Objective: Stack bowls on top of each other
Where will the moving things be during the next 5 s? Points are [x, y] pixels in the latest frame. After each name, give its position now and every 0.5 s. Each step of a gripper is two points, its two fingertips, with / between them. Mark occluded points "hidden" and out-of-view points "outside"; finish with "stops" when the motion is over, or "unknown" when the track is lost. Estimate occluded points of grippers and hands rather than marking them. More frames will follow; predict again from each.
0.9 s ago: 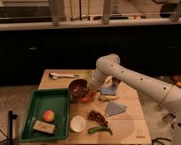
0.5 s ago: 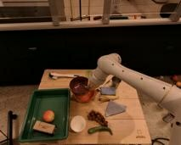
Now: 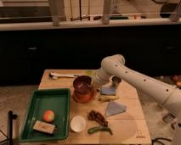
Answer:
dark brown glossy bowl: [83, 85] [83, 86] [83, 87] [84, 89] [85, 91] stops
robot's right gripper: [92, 89]/[91, 88] [93, 89]/[92, 89] [95, 91]/[90, 89] [99, 92]/[84, 88] [99, 92]/[82, 88] [99, 91]/[82, 87] [98, 90]/[80, 86] stops

